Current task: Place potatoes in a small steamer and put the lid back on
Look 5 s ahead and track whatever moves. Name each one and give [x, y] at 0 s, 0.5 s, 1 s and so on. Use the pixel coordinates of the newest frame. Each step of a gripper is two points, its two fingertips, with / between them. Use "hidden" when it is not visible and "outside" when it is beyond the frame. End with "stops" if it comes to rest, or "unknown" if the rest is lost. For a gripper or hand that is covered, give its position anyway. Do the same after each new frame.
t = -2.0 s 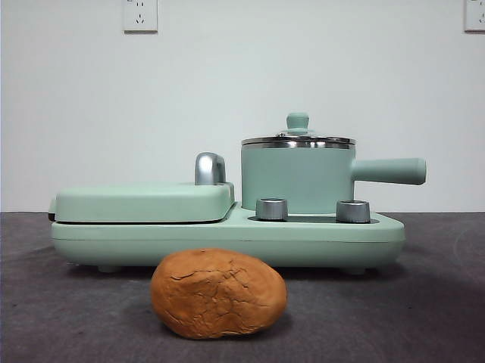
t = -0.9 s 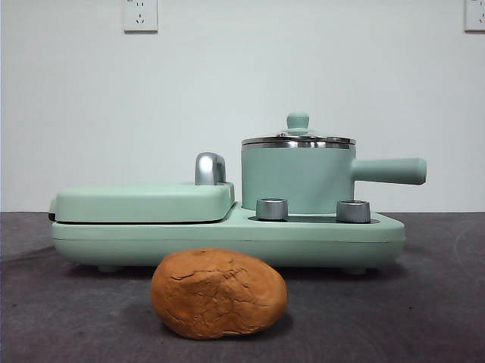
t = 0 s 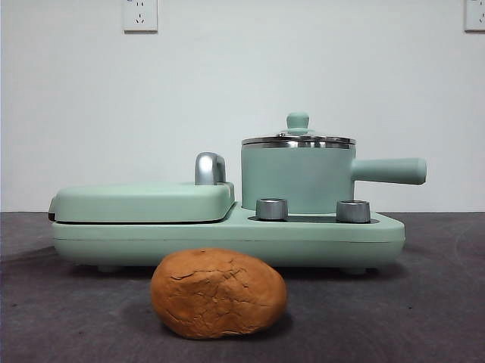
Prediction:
glass lid with green knob: [298, 135] [298, 135] [298, 135] [298, 135] [298, 135] [298, 135] [298, 135] [298, 135] [297, 135] [284, 96] [229, 66]
left gripper: outside [57, 8]/[63, 5] outside outside [236, 61]/[262, 49] [278, 95]/[304, 85] [289, 124]/[317, 120] [298, 127]/[317, 126] [302, 126]/[316, 124] [290, 84]/[304, 82] [240, 49]/[256, 48]
right gripper: outside [447, 10]/[452, 17] [443, 17]/[451, 25] [441, 15]/[448, 22] [440, 13]/[447, 21] [440, 13]/[446, 20] [440, 13]/[446, 20] [439, 13]/[446, 20] [439, 12]/[446, 20] [439, 12]/[446, 20] [424, 22]/[433, 31]

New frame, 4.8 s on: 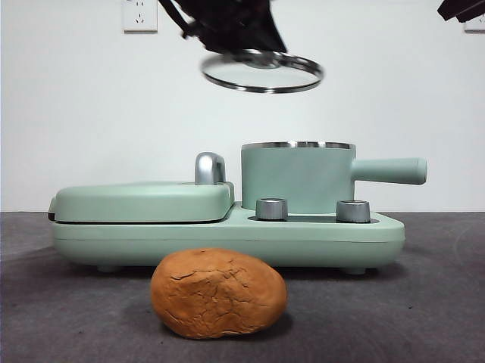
brown potato: [218, 293] [218, 293] [218, 293] [218, 293] [218, 294] [257, 187] [298, 116] [314, 109] [299, 134] hidden hidden
glass lid with green knob: [262, 68] [172, 62] [99, 51] [72, 43] [66, 43] [64, 44] [64, 44] [64, 44] [64, 44] [64, 44] [73, 42]
left gripper: [271, 53]/[286, 51] [185, 43]/[202, 42] [114, 29]/[132, 28] [87, 20]/[106, 20] [80, 20]/[99, 20] [77, 20]/[97, 20] [77, 20]/[97, 20] [77, 20]/[97, 20] [77, 20]/[97, 20] [77, 20]/[97, 20] [87, 21]/[107, 26]
right gripper: [439, 12]/[446, 20] [398, 38]/[411, 50] [323, 102]/[342, 112] [244, 198]/[272, 191] [214, 291]/[245, 269] [246, 198]/[288, 186] [285, 119]/[327, 115] [300, 112]/[335, 109] [286, 150]/[316, 148] [290, 128]/[321, 132] [367, 109]/[406, 117]

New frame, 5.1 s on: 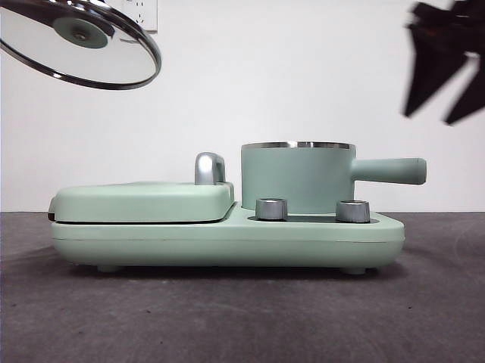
glass lid with green knob: [78, 41] [189, 60] [282, 108] [292, 124] [297, 133] stops
left gripper: [92, 21]/[112, 29] [197, 38]/[215, 37] [287, 94]/[302, 91] [297, 112]/[311, 109] [303, 124]/[317, 122] [289, 104]/[307, 99] [188, 106]/[211, 96] outside outside outside outside
right gripper: [407, 116]/[448, 123] [480, 86]/[483, 98] [480, 88]/[483, 101] [480, 88]/[483, 101] [479, 91]/[483, 103] [479, 93]/[483, 104] [471, 91]/[483, 100] [454, 86]/[465, 93] [458, 89]/[468, 95] [459, 86]/[469, 93] [457, 84]/[466, 91]

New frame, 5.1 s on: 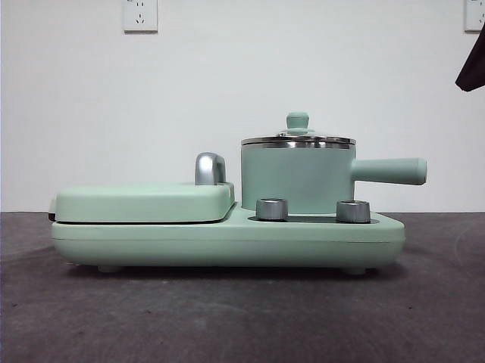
right gripper: [457, 84]/[466, 91] [457, 83]/[466, 90] [458, 76]/[467, 83] [462, 67]/[470, 73] outside outside outside outside outside outside outside

